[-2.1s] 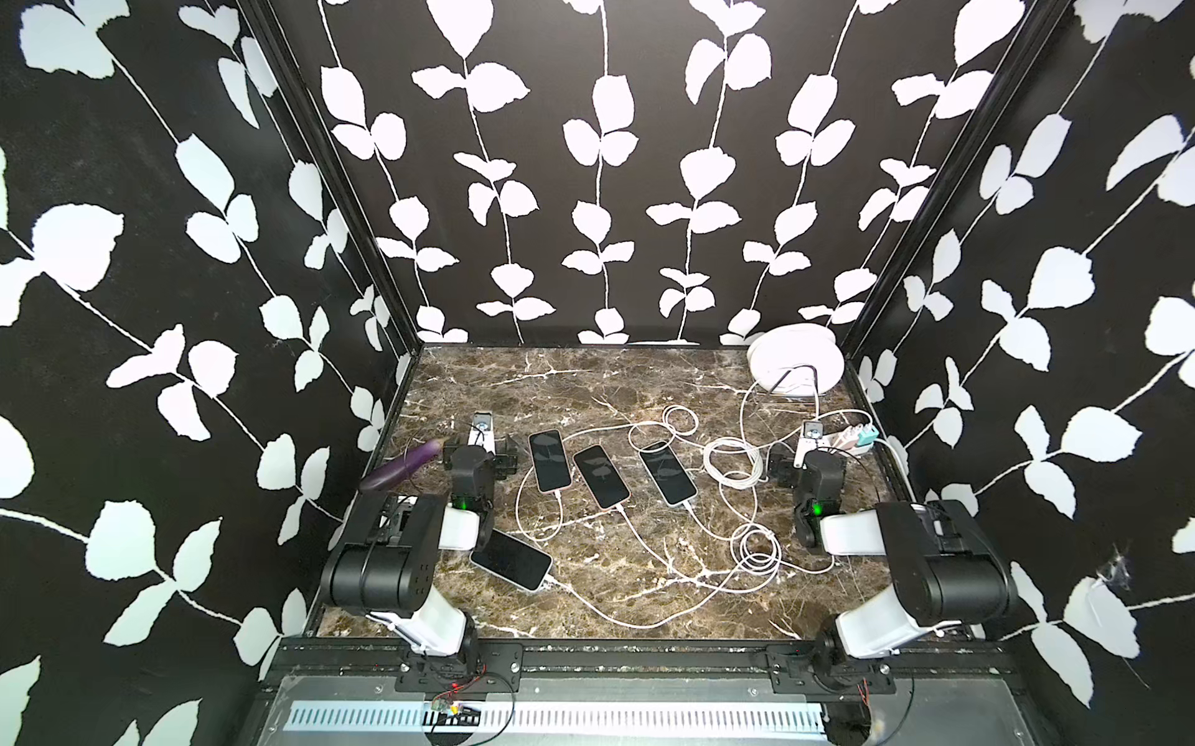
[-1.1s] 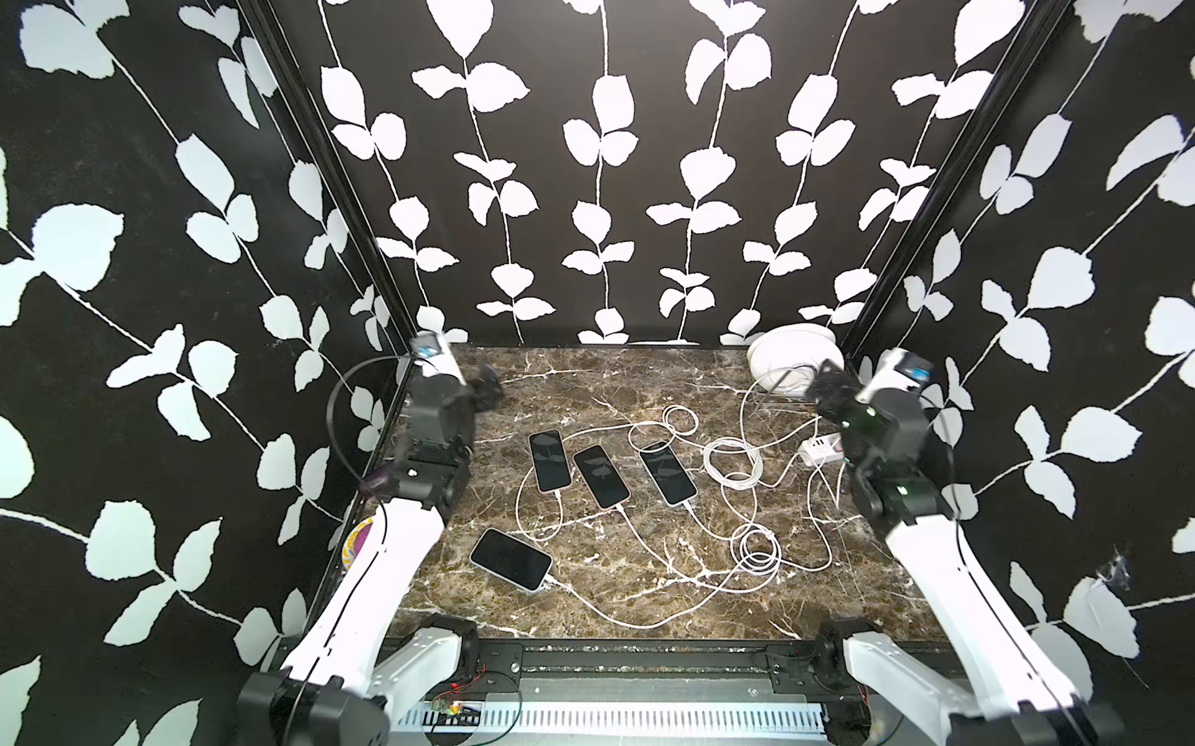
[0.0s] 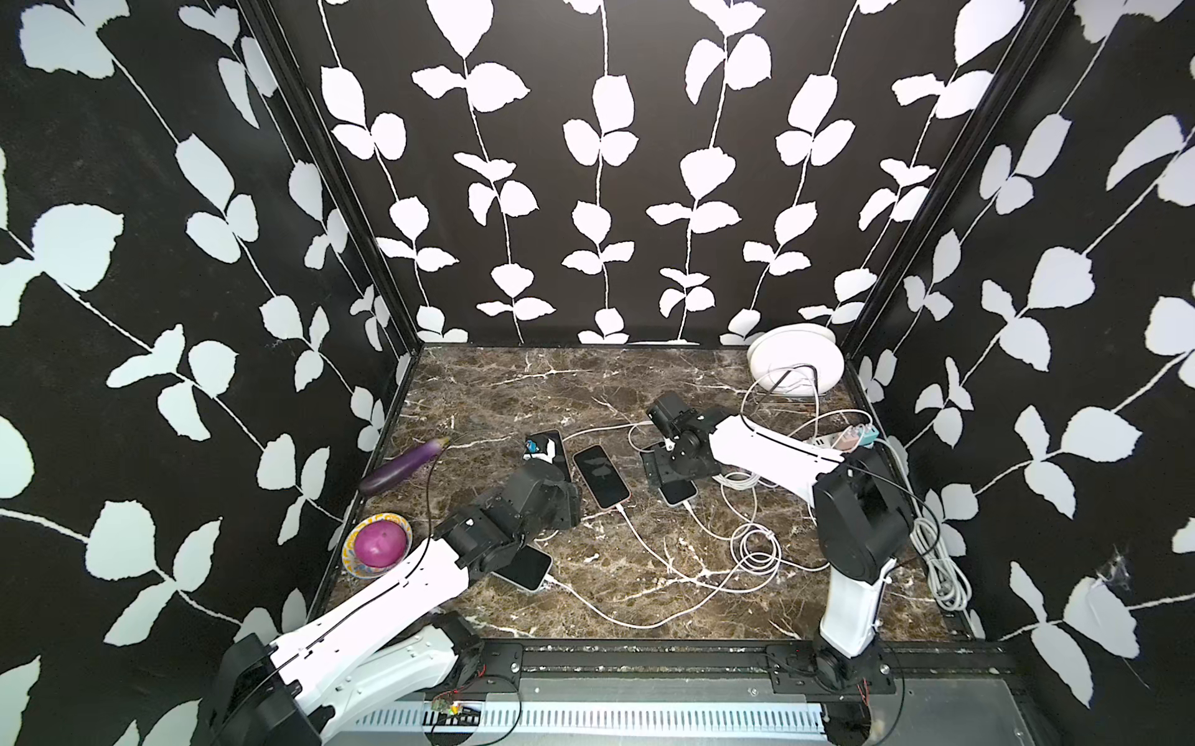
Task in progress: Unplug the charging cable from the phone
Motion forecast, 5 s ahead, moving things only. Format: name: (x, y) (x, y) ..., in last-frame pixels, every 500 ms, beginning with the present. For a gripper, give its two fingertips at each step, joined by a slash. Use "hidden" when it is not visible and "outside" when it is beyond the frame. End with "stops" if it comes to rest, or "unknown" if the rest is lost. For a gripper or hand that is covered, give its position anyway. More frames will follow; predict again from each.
phone with light blue case: (667, 474) (667, 474) (667, 474) (669, 475) (669, 473) (670, 463) (673, 451) (678, 450) stops
robot's left gripper: (548, 493)/(581, 493) (547, 499)/(581, 500) (559, 499)/(592, 500) (564, 502)/(595, 504) (573, 499)/(604, 501) (620, 511)/(648, 520) (675, 515)/(689, 521) (687, 509)/(699, 513) (686, 504)/(701, 509) (686, 508)/(698, 511) (690, 507)/(691, 508)
robot's right gripper: (653, 479)/(696, 470) (656, 488)/(694, 474) (655, 487)/(688, 474) (658, 486)/(686, 475) (659, 494)/(688, 482) (657, 476)/(687, 466) (657, 462)/(689, 457) stops

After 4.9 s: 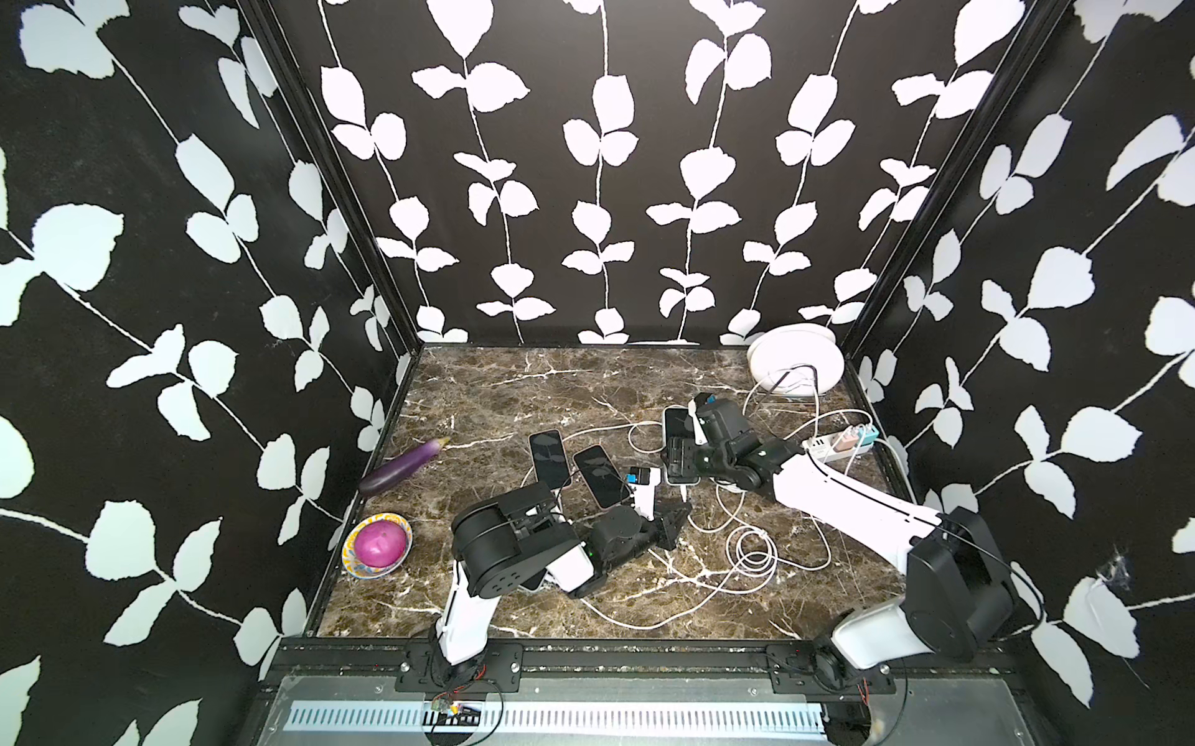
phone with light blue case: (682, 444) (683, 440) (682, 416) (695, 438) (683, 474) stops
robot's left gripper: (690, 508)/(691, 508) (693, 506)/(694, 506) (683, 514)/(700, 519) (624, 458)/(663, 470) (546, 482)/(586, 485) (544, 489)/(583, 492) (547, 494)/(586, 496) (547, 499)/(583, 497) (540, 514)/(574, 507) stops
robot's right gripper: (661, 455)/(693, 456) (666, 449)/(698, 450) (664, 426)/(696, 426) (678, 449)/(711, 445) (668, 483)/(699, 477) (668, 491)/(698, 486) (667, 483)/(705, 475) (613, 466)/(654, 449) (590, 486)/(628, 466) (585, 491)/(622, 472) (590, 490)/(618, 475)

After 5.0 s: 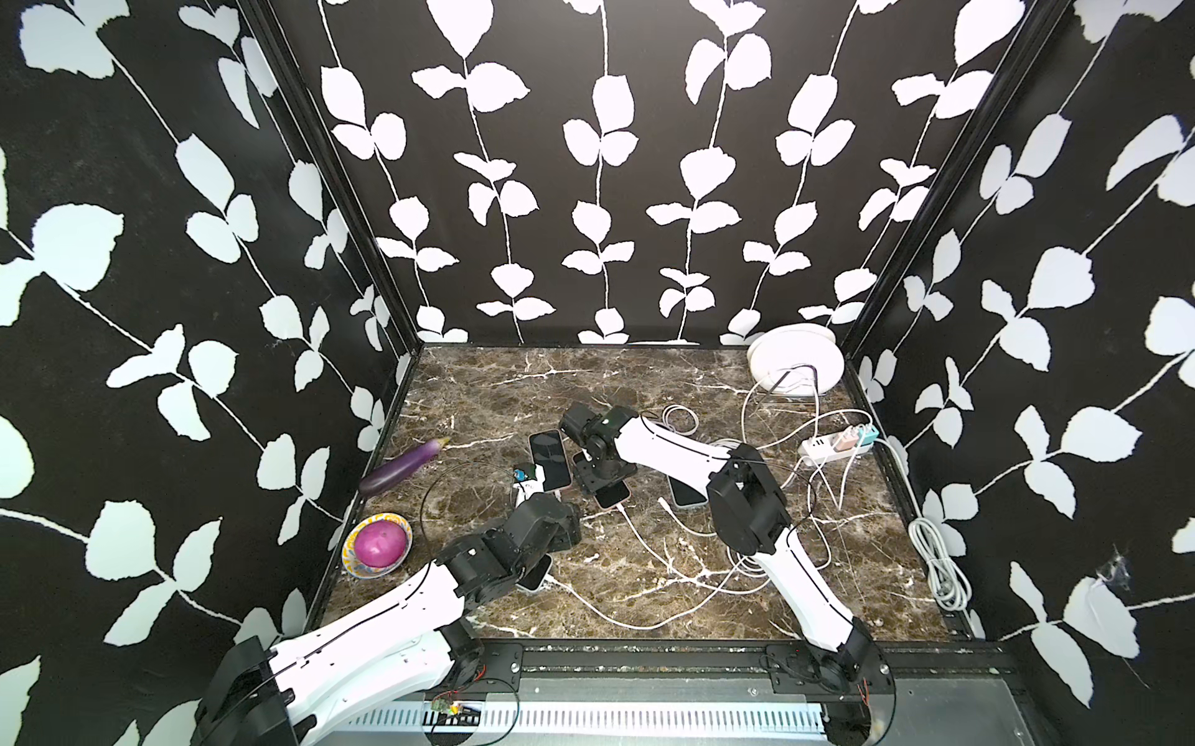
phone with pink case: (601, 476) (608, 472) (617, 464) (622, 459) (618, 455) (620, 453) (620, 440) (633, 445) (624, 461) (618, 472) (620, 472)
robot's left gripper: (545, 516)/(578, 510) (558, 521)/(590, 516) (590, 523)/(618, 522) (617, 527)/(642, 527) (634, 517)/(646, 517) (641, 519)/(642, 519) (643, 526)/(644, 526) (618, 511)/(639, 514) (548, 502)/(573, 502) stops
robot's right gripper: (590, 490)/(618, 475) (598, 485)/(626, 472) (602, 473)/(632, 463) (605, 467)/(637, 460) (603, 464)/(635, 458) (604, 462)/(635, 456) (600, 432)/(632, 428) (618, 452)/(650, 445) (614, 474)/(644, 464) (604, 479)/(636, 473) (606, 482)/(637, 477)

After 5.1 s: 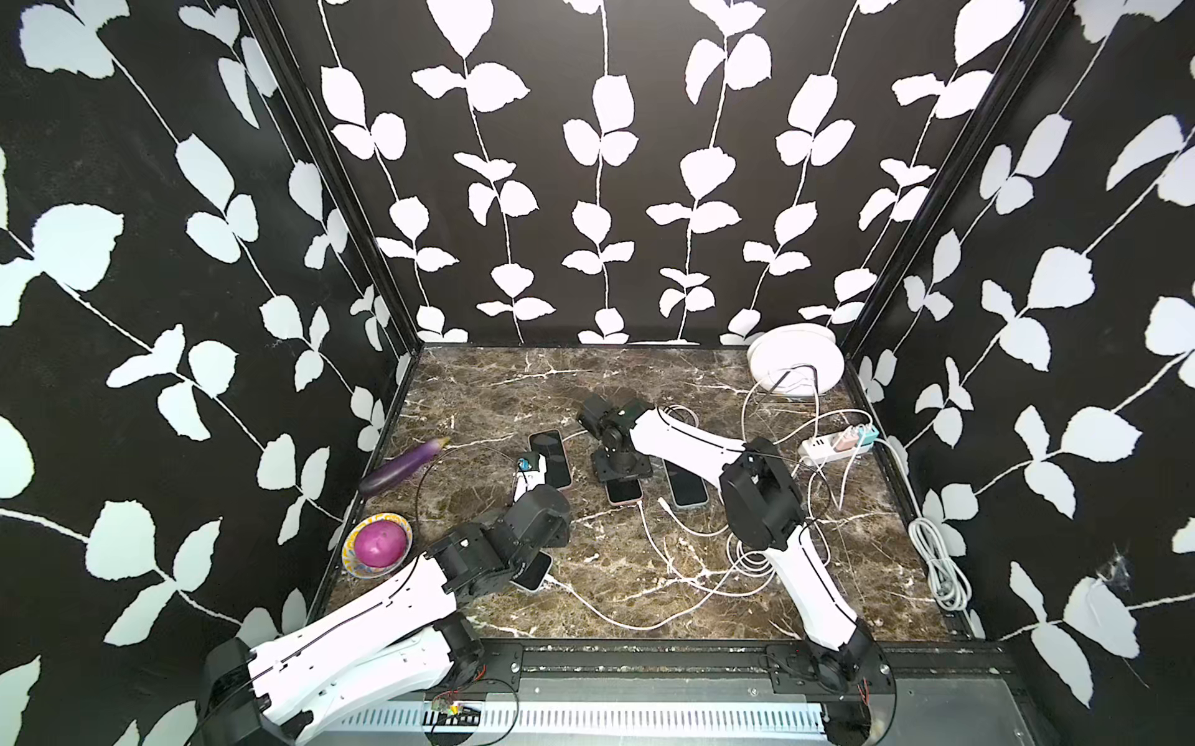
robot's left gripper: (540, 506)/(566, 505) (543, 507)/(568, 506) (543, 507)/(568, 506) (545, 507)/(569, 506) (544, 501)/(569, 500) (540, 504)/(567, 502) (527, 511)/(557, 505) (513, 521)/(544, 512) (511, 527)/(545, 517) (530, 476)/(565, 466) (529, 464)/(571, 454)
robot's right gripper: (605, 481)/(636, 475) (595, 477)/(626, 473) (596, 481)/(627, 478) (600, 490)/(632, 486) (586, 481)/(617, 478) (609, 480)/(640, 474) (577, 461)/(614, 451) (548, 478)/(587, 463) (547, 481)/(586, 464) (586, 447)/(630, 437) (594, 477)/(637, 466)

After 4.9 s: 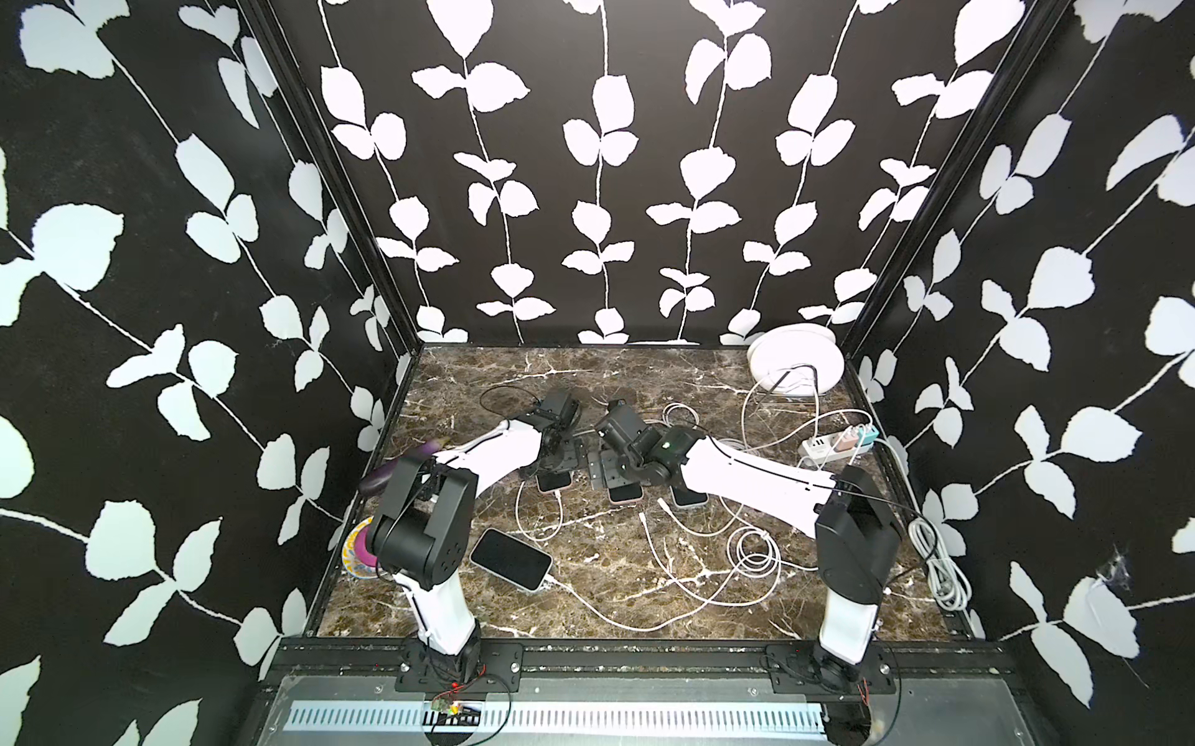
phone with dark case: (551, 461) (551, 461) (551, 461) (549, 459) (549, 448) (549, 445) (549, 440) (552, 431) (572, 464) stops
robot's left gripper: (534, 469)/(576, 460) (531, 465)/(572, 457) (532, 467)/(568, 461) (535, 466)/(566, 460) (536, 453)/(568, 446) (536, 451)/(568, 443) (533, 444)/(565, 436) (534, 431)/(566, 423) (561, 467)/(593, 465) stops
robot's right gripper: (592, 470)/(636, 460) (593, 474)/(636, 464) (588, 480)/(629, 470) (580, 486)/(619, 475) (556, 510)/(589, 497) (561, 499)/(570, 496) (565, 503)/(566, 503) (569, 524)/(599, 516) (609, 472)/(645, 469) (632, 479)/(667, 476) (625, 478)/(662, 474)

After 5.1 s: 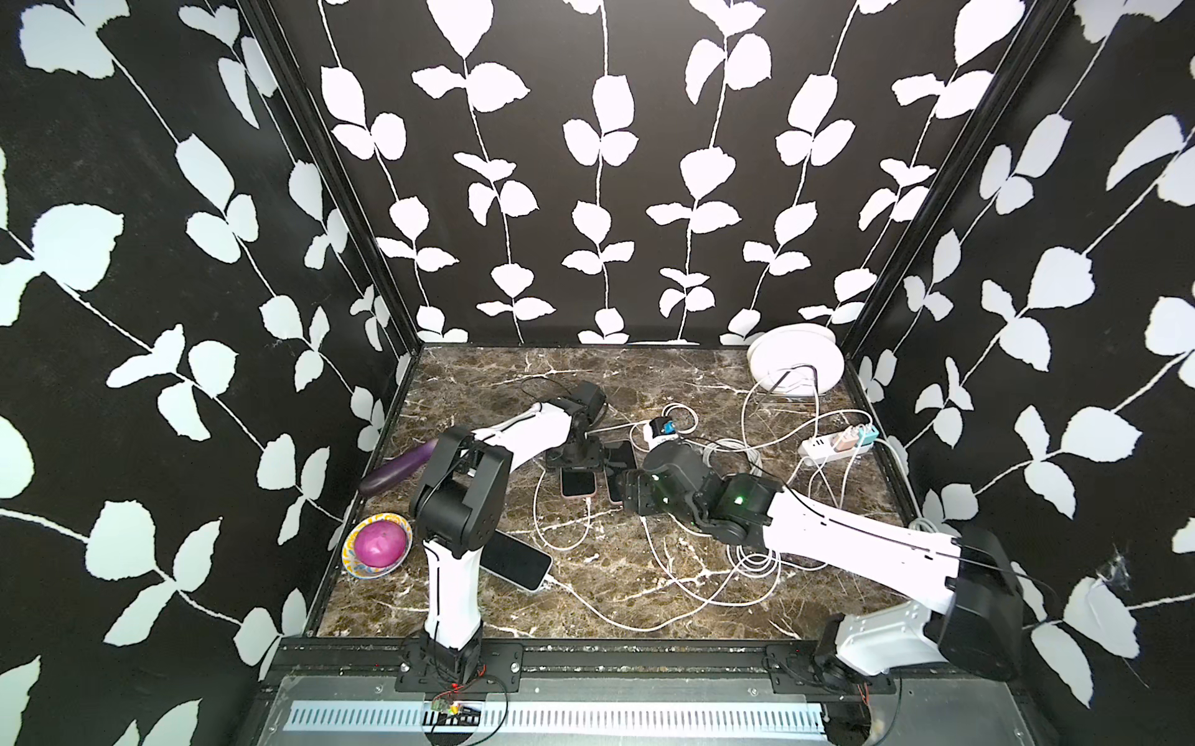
phone with dark case: (575, 466) (575, 449) (555, 461) (508, 448) stops
robot's left gripper: (563, 468)/(595, 468) (559, 449)/(593, 448) (538, 463)/(570, 461) (497, 453)/(528, 448) (487, 455)/(529, 450) (441, 450)/(489, 435) (455, 516)/(499, 497) (480, 568)/(523, 546) (482, 563)/(525, 532) (436, 492)/(476, 453) (410, 476)/(456, 436)
robot's right gripper: (617, 482)/(655, 476) (594, 502)/(631, 490) (600, 496)/(638, 485) (608, 502)/(645, 490) (597, 508)/(634, 494) (550, 590)/(575, 557) (540, 594)/(563, 557) (560, 604)/(578, 573) (562, 606)/(584, 569) (509, 585)/(533, 543) (495, 587)/(516, 544)

